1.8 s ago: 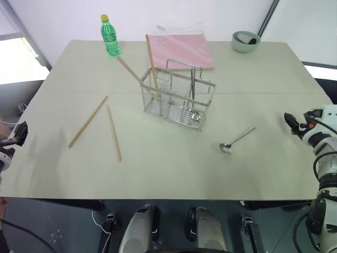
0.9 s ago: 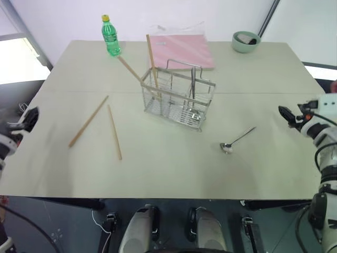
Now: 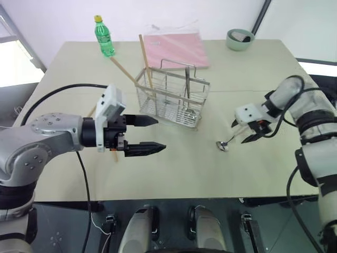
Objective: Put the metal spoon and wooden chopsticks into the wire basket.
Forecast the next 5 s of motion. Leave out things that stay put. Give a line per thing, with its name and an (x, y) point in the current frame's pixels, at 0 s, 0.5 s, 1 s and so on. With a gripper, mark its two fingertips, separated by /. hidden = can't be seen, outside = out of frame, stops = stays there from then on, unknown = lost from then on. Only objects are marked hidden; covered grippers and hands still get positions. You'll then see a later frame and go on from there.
metal spoon: (233, 138) (231, 139) (216, 147) (197, 72) (191, 71) (192, 89) (195, 88) (197, 87) (197, 87) (198, 86) (201, 86)
wooden chopstick: (84, 123) (84, 123) (84, 123) (87, 123) (86, 123) (84, 123) (86, 122) (87, 121) (87, 121) (71, 85) (83, 23)
left gripper: (158, 122)/(166, 146) (157, 119)/(166, 143) (151, 108)/(160, 131) (148, 98)/(158, 121) (144, 88)/(156, 110) (114, 51)/(121, 62) (91, 71)/(93, 75) (92, 114)/(94, 117) (97, 113)/(98, 116) (70, 70)/(73, 73) (38, 12)/(42, 15)
right gripper: (231, 127)/(241, 143) (225, 141)/(227, 143) (209, 148)/(211, 149) (193, 72)/(193, 75) (191, 49)/(186, 56) (217, 22)/(215, 27) (219, 39)/(222, 51) (207, 78)/(212, 100) (210, 80)/(213, 100) (215, 80)/(216, 99) (220, 79)/(219, 97)

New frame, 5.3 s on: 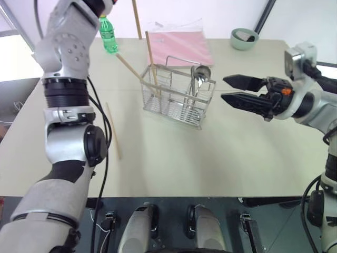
metal spoon: (199, 86) (202, 86) (204, 87) stops
wooden chopstick: (135, 11) (139, 25) (151, 48) (160, 66) stops
wooden chopstick: (114, 131) hidden hidden hidden (120, 130) (119, 129) (116, 128) (112, 126) (57, 42) (144, 15) (162, 44)
left gripper: outside outside outside (147, 0)/(172, 1) (88, 13)/(106, 18) (85, 74)/(97, 78) (106, 109)/(115, 110) (108, 110)/(112, 110) (40, 15)/(45, 17) outside (157, 0)/(165, 0)
right gripper: (223, 79)/(221, 96) (224, 78)/(221, 94) (225, 77)/(222, 92) (226, 76)/(222, 90) (224, 81)/(220, 96) (220, 84)/(216, 101) (219, 84)/(215, 101) (220, 84)/(215, 101) (221, 83)/(216, 100) (223, 79)/(219, 95) (231, 77)/(225, 92)

